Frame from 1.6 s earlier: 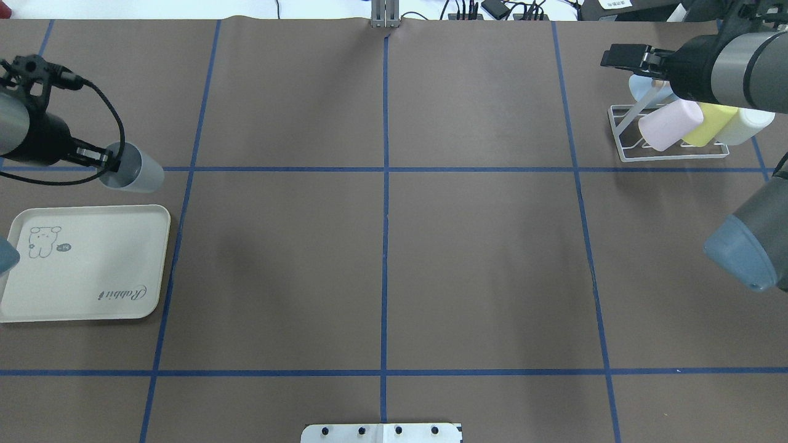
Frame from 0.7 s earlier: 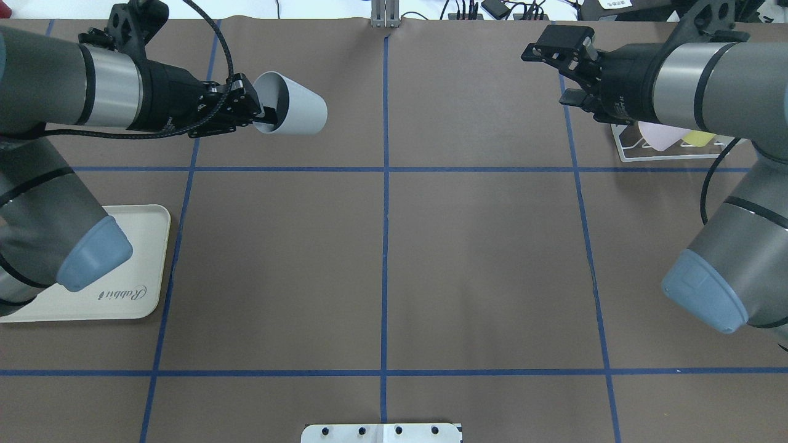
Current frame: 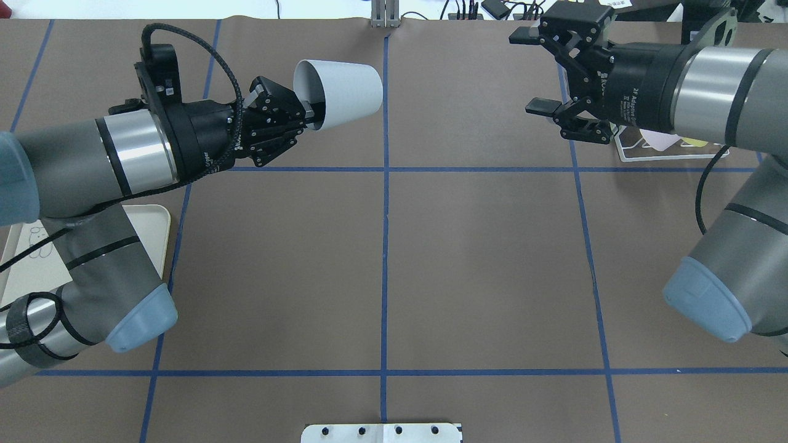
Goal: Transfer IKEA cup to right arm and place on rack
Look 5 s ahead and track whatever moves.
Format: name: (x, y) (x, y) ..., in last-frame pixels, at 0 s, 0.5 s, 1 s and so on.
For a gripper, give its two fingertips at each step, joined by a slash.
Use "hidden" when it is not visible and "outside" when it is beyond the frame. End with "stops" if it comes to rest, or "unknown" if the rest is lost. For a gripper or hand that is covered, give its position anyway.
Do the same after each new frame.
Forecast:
grey cup: (340, 94) (362, 93) (384, 93) (405, 93) (419, 102) (426, 107) (429, 109) (433, 111) (437, 111) (440, 109) (448, 102)
robot's left gripper: (328, 112)/(329, 111) (356, 117)/(356, 115) (380, 116)/(381, 115) (395, 115)/(396, 114) (410, 125)/(411, 123) (413, 125)/(413, 124) (417, 127)/(417, 126) (420, 132)/(420, 130) (426, 131)/(426, 130) (428, 131)/(428, 129) (422, 141)/(428, 112)
robot's right gripper: (514, 39)/(528, 103) (504, 34)/(505, 110) (474, 57)/(477, 132) (461, 59)/(465, 134) (458, 59)/(461, 136) (458, 60)/(461, 136) (456, 59)/(459, 136) (455, 59)/(458, 136) (455, 59)/(457, 136) (449, 70)/(451, 124) (450, 66)/(452, 119)

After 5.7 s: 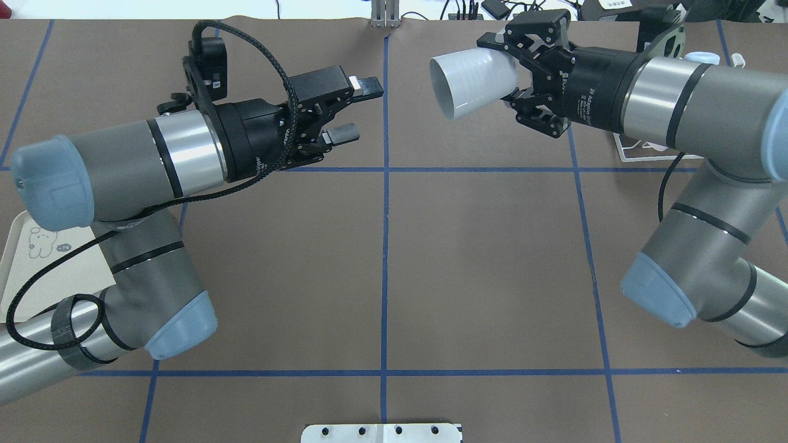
grey cup: (474, 81) (550, 42) (649, 9) (714, 1) (746, 6) (757, 15) (758, 26) (755, 34) (752, 42) (749, 49) (734, 64)
robot's left gripper: (358, 128)/(378, 88) (324, 122)/(354, 93) (293, 112)/(335, 93) (267, 103)/(314, 88) stops
robot's right gripper: (481, 43)/(489, 86) (557, 3)/(576, 33) outside outside outside outside outside (748, 9)/(785, 10) (746, 18)/(782, 18) (743, 23)/(779, 23) (738, 29)/outside

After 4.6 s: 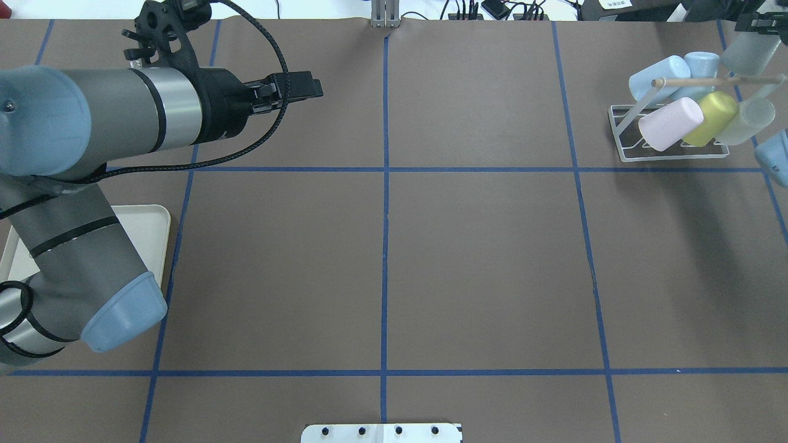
grey cup: (749, 52) (730, 66) stops
robot's left gripper: (269, 103)/(316, 89) (266, 102)/(314, 88) (219, 87)/(269, 88) (96, 65)/(149, 84) outside outside outside outside outside outside outside
robot's right gripper: (741, 24)/(780, 25) (735, 32)/(785, 33) (743, 36)/outside outside outside outside outside outside outside outside outside

